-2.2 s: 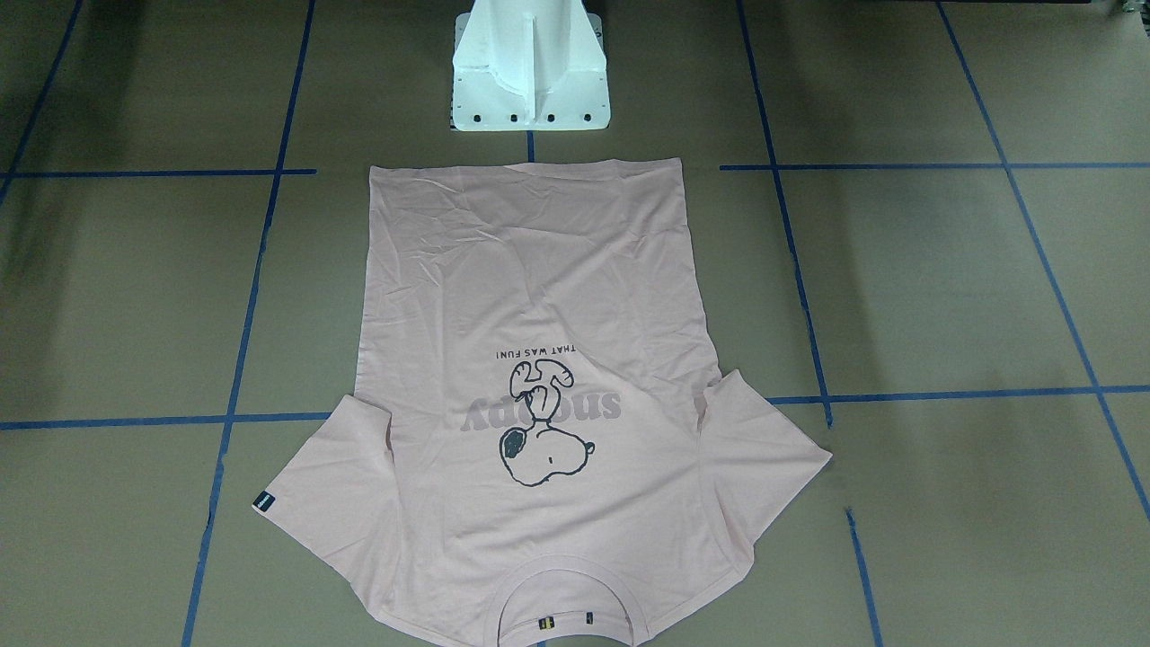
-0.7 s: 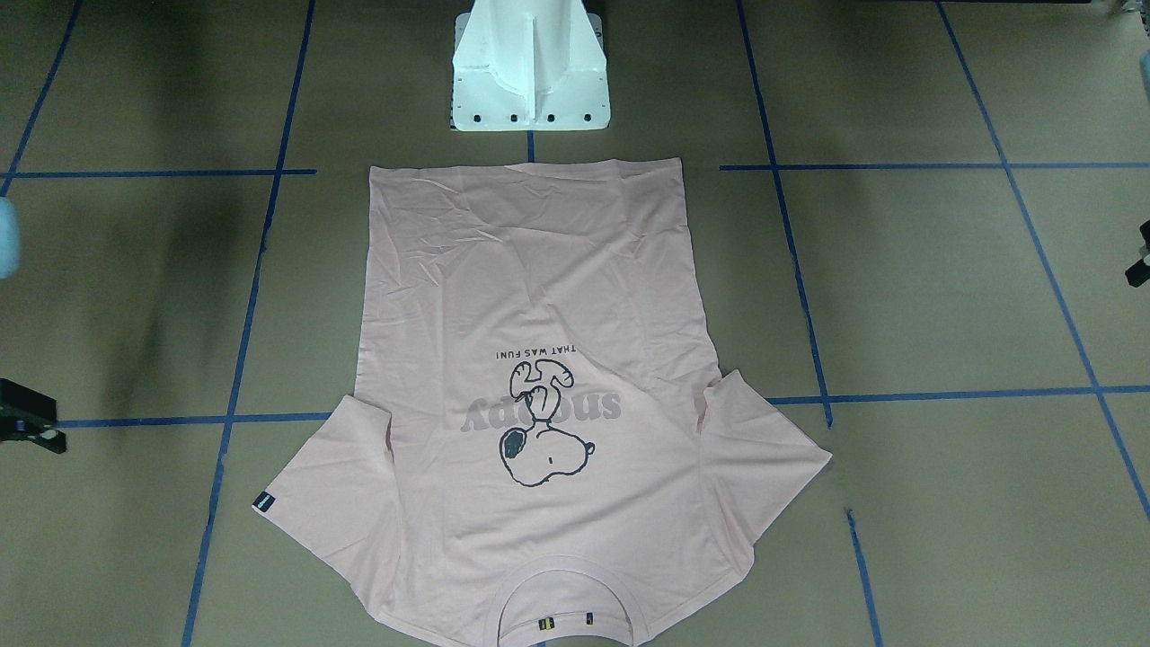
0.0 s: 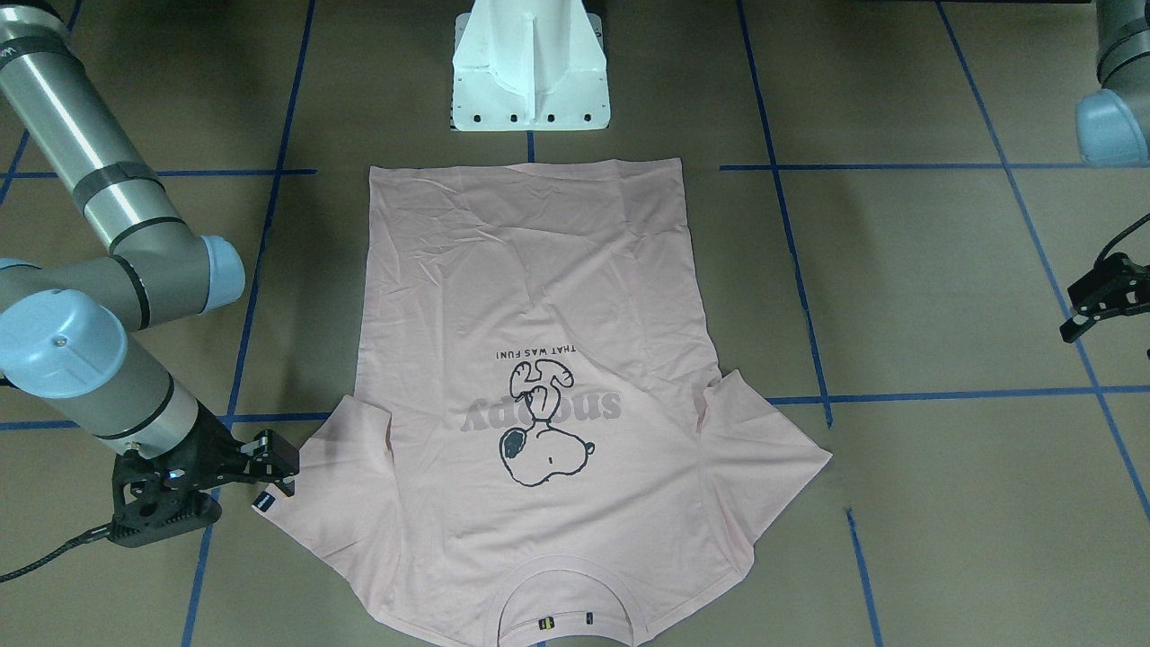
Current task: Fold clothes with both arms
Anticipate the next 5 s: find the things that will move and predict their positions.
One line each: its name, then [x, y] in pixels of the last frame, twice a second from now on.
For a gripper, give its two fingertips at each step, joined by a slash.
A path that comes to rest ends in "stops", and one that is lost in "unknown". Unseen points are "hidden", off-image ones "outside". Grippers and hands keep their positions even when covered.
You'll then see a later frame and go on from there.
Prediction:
robot's left gripper: outside/[1069, 338] [1148, 361]/[1068, 339] outside/[1069, 336] outside/[1068, 334] outside/[1069, 334] outside/[1070, 334] outside/[1072, 335] outside/[1072, 336] outside/[1070, 338] [1086, 372]/[1009, 361] [931, 404]/[863, 406]
robot's right gripper: [290, 500]/[213, 524] [299, 503]/[225, 523] [304, 508]/[232, 527] [291, 514]/[257, 524] [286, 516]/[285, 517] [340, 495]/[339, 495] [428, 474]/[426, 474] [462, 484]/[461, 484] [486, 474]/[450, 489] [517, 434]/[445, 448] [452, 364]/[378, 364]

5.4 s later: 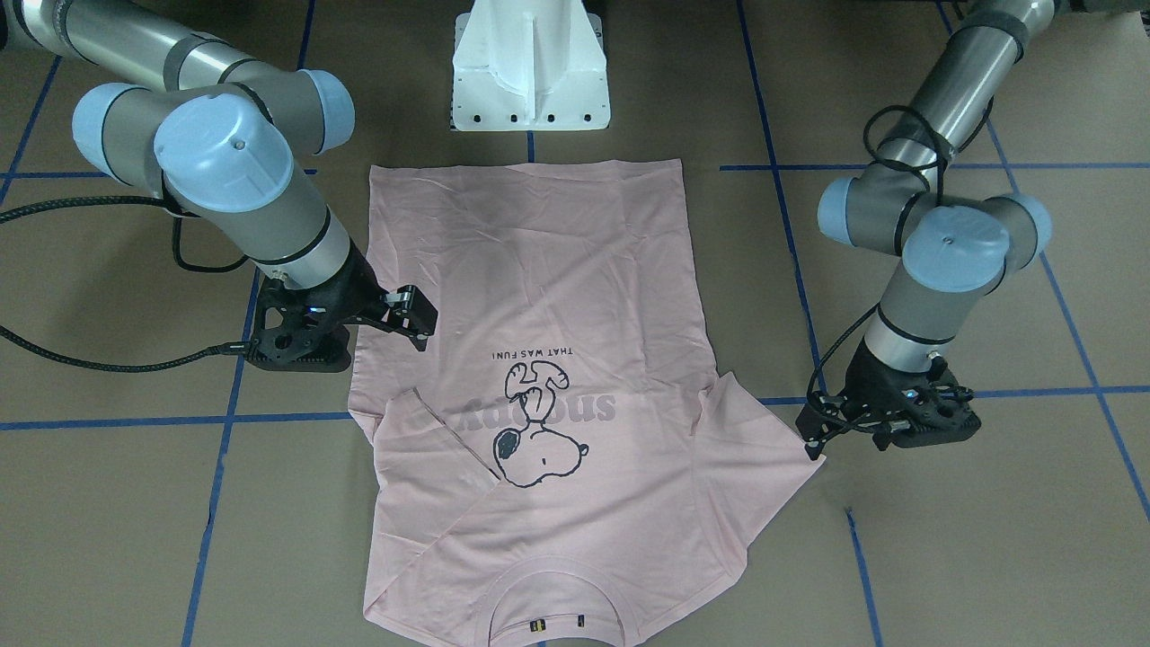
robot's left gripper: [875, 448]/[812, 456] [846, 457]/[785, 462] [839, 458]/[785, 462] [809, 464]/[808, 464] [785, 454]/[785, 454] [661, 465]/[661, 465] [613, 469]/[612, 469] [625, 451]/[582, 459] [689, 371]/[629, 374] [745, 302]/[683, 302] [750, 295]/[688, 294]
robot's right gripper: [426, 349]/[353, 348] [425, 346]/[351, 346] [426, 346]/[353, 346] [424, 345]/[350, 345] [420, 346]/[347, 345] [414, 347]/[342, 346] [413, 348]/[341, 347] [416, 335]/[344, 336] [433, 267]/[368, 266] [418, 197]/[360, 198] [403, 185]/[348, 186]

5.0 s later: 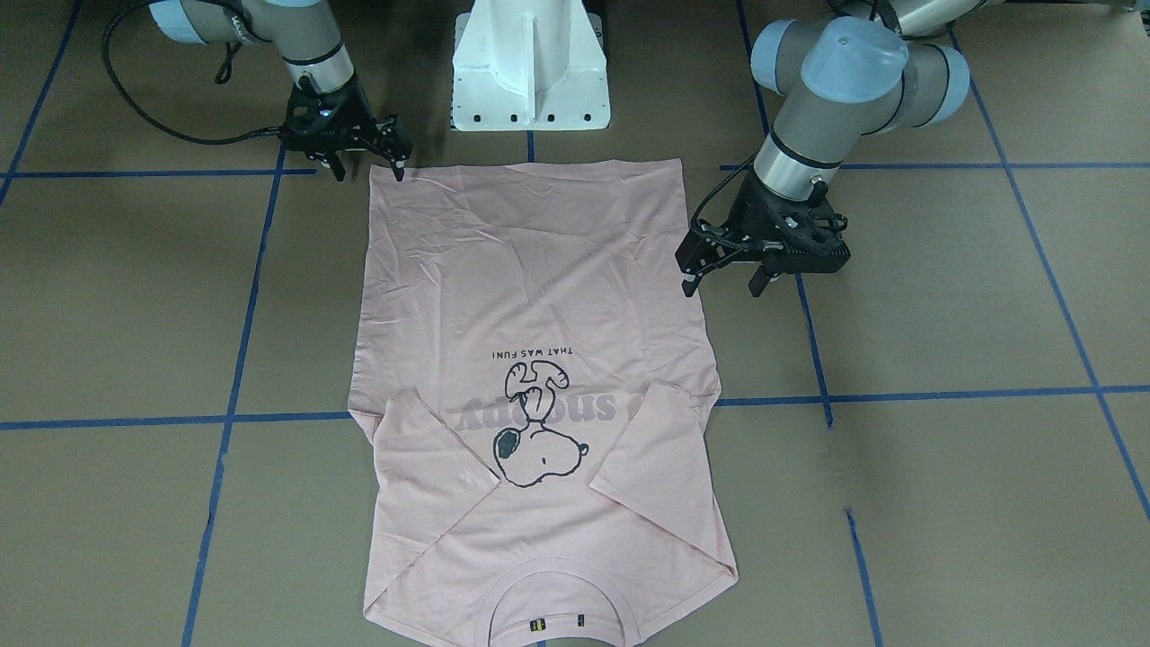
robot's left gripper: [750, 295]/[688, 294] [748, 294]/[686, 293] [747, 294]/[684, 292] [744, 294]/[682, 292] [752, 280]/[694, 283] [737, 193]/[688, 204] [690, 143]/[646, 161] [691, 155]/[647, 174] [696, 163]/[653, 183] stops
robot's right gripper: [403, 185]/[348, 186] [407, 183]/[353, 184] [404, 180]/[364, 181] [387, 183]/[385, 183] [392, 174]/[391, 174] stops

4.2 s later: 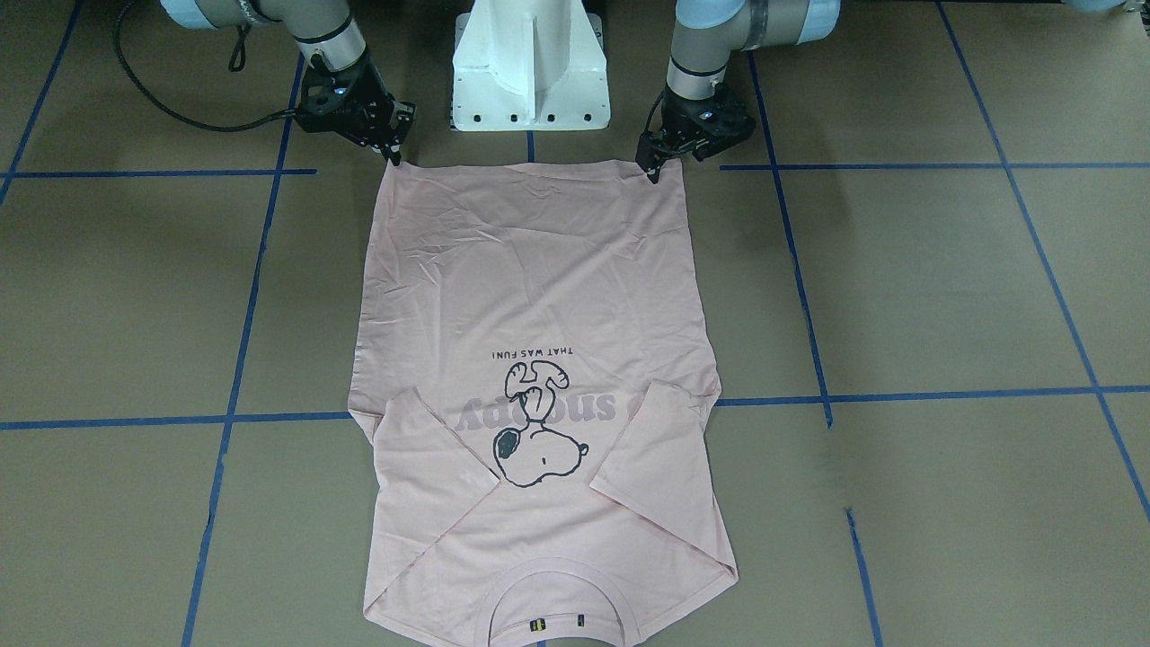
pink Snoopy T-shirt: [541, 406] [541, 406] [542, 405] [544, 401] [546, 398] [546, 382] [537, 332] [528, 283] [527, 305] [529, 345] [532, 358]
robot's left gripper: [695, 162]/[653, 182] [693, 163]/[654, 181] [689, 167]/[659, 182] [678, 173]/[667, 177] [669, 169]/[668, 169] [667, 153]/[666, 153] [654, 86]/[653, 86] [647, 37]/[646, 37] [656, 95]/[655, 95] [684, 204]/[682, 204] [714, 320]/[713, 321]
robot's right gripper: [400, 169]/[398, 169] [399, 169]/[398, 169] [399, 168]/[398, 168] [400, 168]/[398, 168] [399, 166]/[398, 166] [388, 145]/[386, 145] [363, 70]/[362, 71] [356, 56]/[355, 57] [370, 132]/[368, 133] [373, 244]/[371, 244] [357, 350]/[356, 350]

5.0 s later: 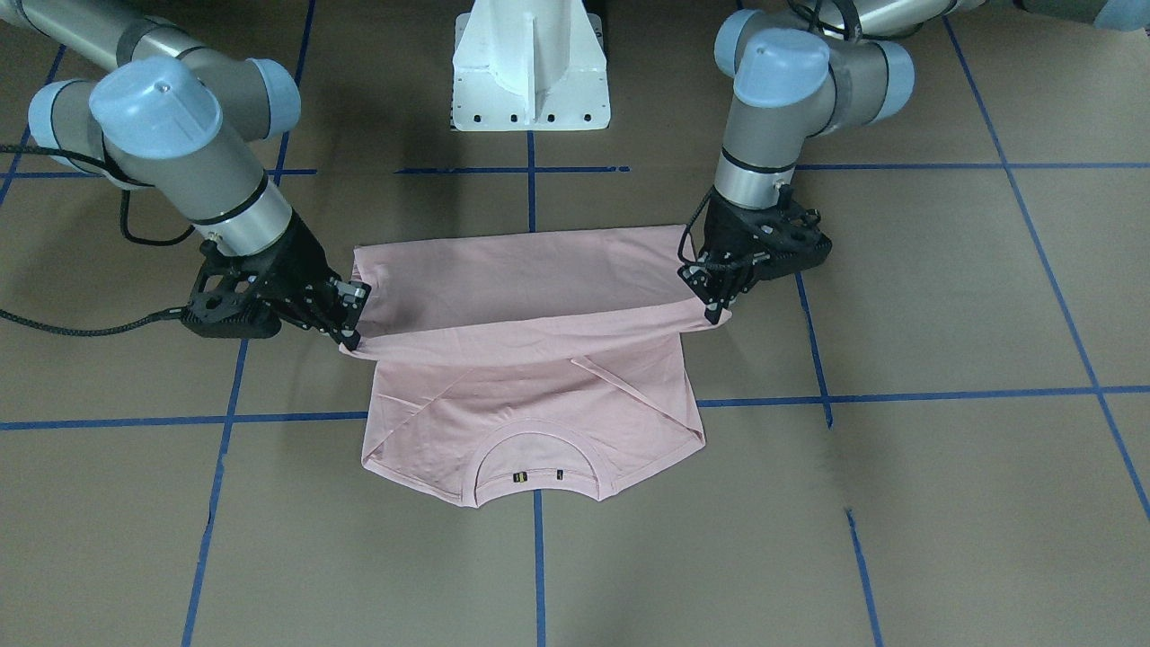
robot's left gripper: [714, 321]/[713, 322] [731, 370]/[730, 371] [717, 402]/[716, 402] [718, 410]/[717, 411] [718, 412]/[717, 412] [719, 412]/[717, 413] [737, 403]/[701, 418] [745, 387]/[688, 410] [738, 369]/[680, 391] stops
robot's right gripper: [357, 351]/[356, 351] [352, 402]/[351, 402] [363, 423]/[361, 423] [367, 437]/[365, 437] [363, 452]/[361, 451] [367, 450]/[365, 450] [385, 446]/[351, 444] [404, 391]/[340, 389] [389, 301]/[331, 303] [396, 288]/[341, 290] [382, 296]/[359, 297]

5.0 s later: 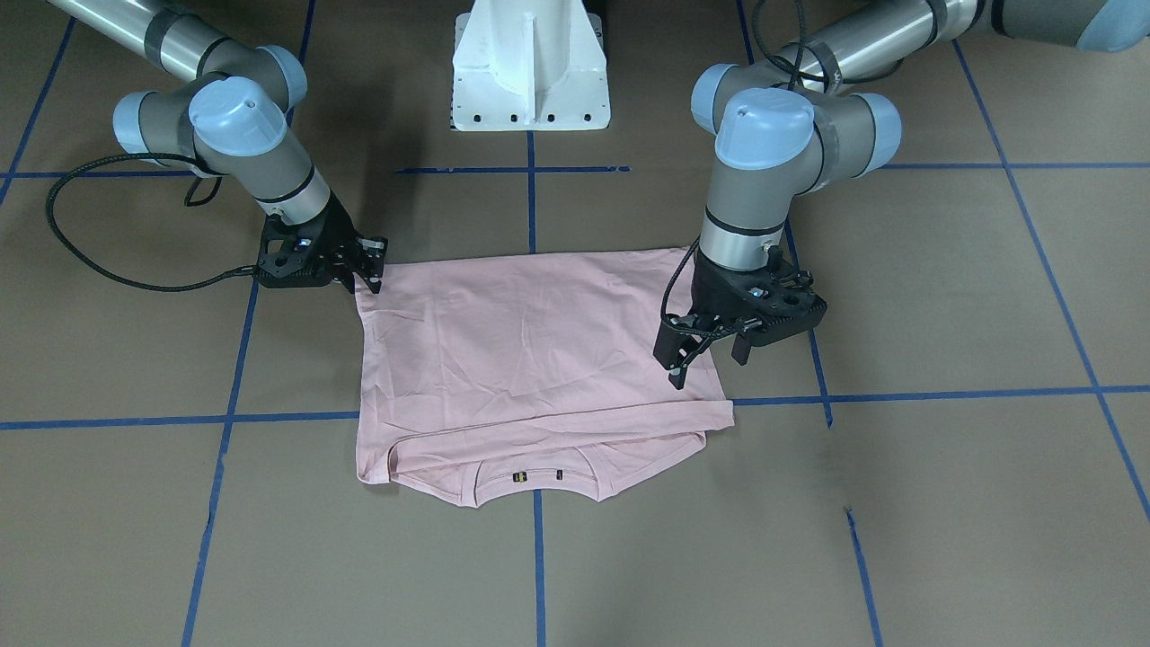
pink Snoopy T-shirt: [530, 372] [505, 345] [480, 317] [461, 294] [449, 275] [437, 255] [437, 255] [437, 255] [440, 259] [442, 263] [469, 279]
robot's left gripper: [737, 364]/[678, 386] [735, 363]/[676, 384] [726, 356]/[666, 375] [705, 324]/[644, 341] [675, 283]/[617, 298] [648, 223]/[600, 246] [632, 195]/[588, 219] [634, 202]/[594, 226] [628, 212]/[603, 227] [620, 228]/[618, 228] [653, 278]/[652, 279]
robot's right gripper: [381, 296]/[359, 297] [372, 294]/[371, 294] [354, 221]/[353, 221] [338, 135]/[337, 135] [358, 116]/[342, 115] [403, 140]/[346, 134] [404, 151]/[345, 145] stops

